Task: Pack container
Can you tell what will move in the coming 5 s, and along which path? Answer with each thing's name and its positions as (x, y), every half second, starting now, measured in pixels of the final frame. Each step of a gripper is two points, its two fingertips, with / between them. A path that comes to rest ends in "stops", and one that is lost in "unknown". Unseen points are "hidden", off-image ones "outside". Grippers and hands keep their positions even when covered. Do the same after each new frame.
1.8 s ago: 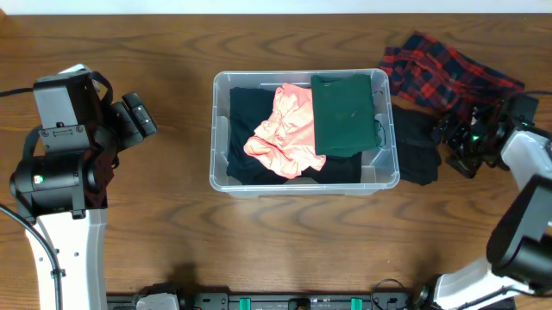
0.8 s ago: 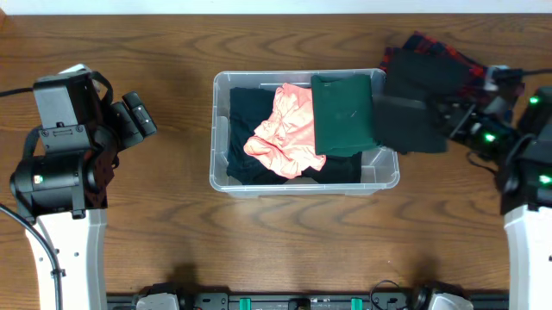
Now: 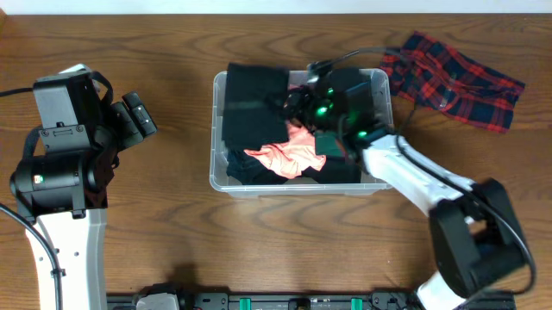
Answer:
black folded garment: (255, 106) (255, 112) (254, 118) stops
red plaid shirt: (450, 81) (450, 81) (450, 81) (450, 81) (450, 81) (441, 73) (446, 69) (425, 56) (379, 47) (269, 61) (209, 71)
robot's right gripper: (267, 100)/(268, 101) (297, 107)/(310, 117) (430, 96)/(450, 117) (513, 120)/(525, 153) (500, 126)/(506, 154) (481, 98)/(484, 116) (477, 96)/(477, 97) (494, 38)/(494, 38) (435, 10)/(435, 10) (255, 23)/(255, 24) (230, 22)/(230, 23)

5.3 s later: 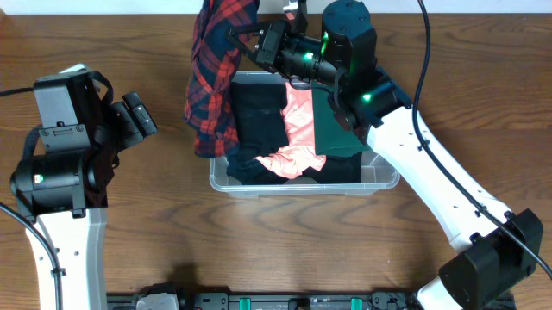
red plaid shirt: (216, 73) (216, 73) (185, 59) (183, 81) (205, 101) (232, 122) (260, 139) (290, 143) (303, 146) stops
robot's right gripper: (232, 34)/(232, 35) (228, 37)/(228, 37) (207, 20)/(207, 21) (182, 64)/(183, 64) (223, 80)/(223, 80) (287, 100)/(288, 100) (321, 132)/(322, 132) (364, 139)/(364, 139) (368, 156)/(391, 162) (372, 125)/(383, 127) (280, 149)/(280, 149)

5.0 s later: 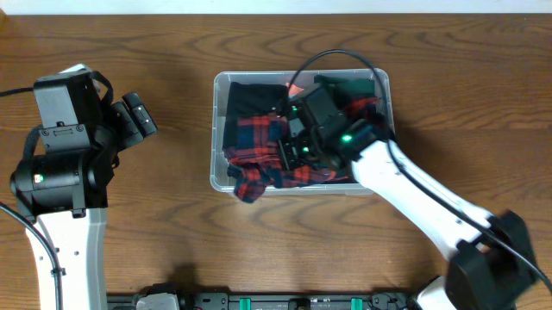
black folded garment: (256, 119) (250, 95) (250, 95) (260, 98) (266, 101) stops
red plaid shirt: (302, 146) (289, 136) (289, 136) (302, 136) (310, 136) stops
clear plastic bin: (304, 132) (294, 121) (294, 121) (304, 121) (310, 121) stops
robot's right gripper: (280, 149)/(280, 149) (261, 128)/(261, 128) (236, 120)/(236, 120) (269, 135)/(269, 135) (297, 136)/(306, 133) (380, 129)/(380, 129) (372, 149)/(372, 149) (379, 97)/(379, 97) (360, 127)/(360, 127) (321, 79)/(321, 79) (258, 124)/(258, 124)

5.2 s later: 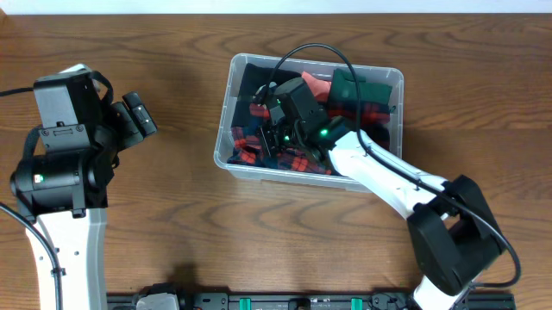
black folded garment: (266, 101) (265, 104) (265, 108) (265, 108) (265, 109) (270, 111) stops
red plaid shirt: (309, 139) (310, 139) (311, 140) (311, 141) (311, 142) (321, 142) stops
robot's right gripper: (256, 131)/(256, 131) (242, 131)/(242, 131) (239, 161)/(239, 161) (259, 110)/(260, 109) (263, 130)/(264, 130) (271, 128)/(314, 109) (346, 173)/(396, 143) (402, 162)/(465, 144) (429, 158)/(484, 161) (411, 190)/(459, 193) (405, 187)/(451, 189)

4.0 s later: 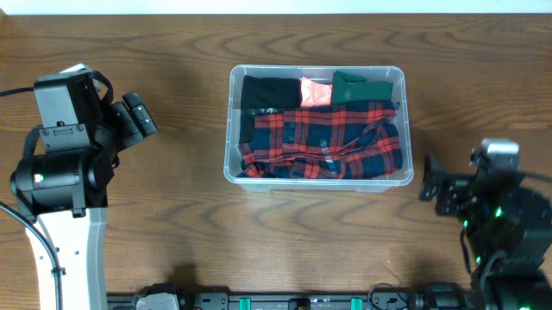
robot's left gripper: (86, 129)/(136, 106) (86, 129)/(136, 106) (86, 129)/(136, 106) (86, 129)/(136, 106) (86, 129)/(136, 106) (87, 141)/(141, 120) (107, 175)/(163, 169) (126, 196)/(177, 191) (140, 195)/(187, 190) (149, 195)/(192, 190) (150, 192)/(193, 188)
robot's right gripper: (429, 158)/(484, 161) (411, 190)/(459, 193) (405, 187)/(451, 189) stops

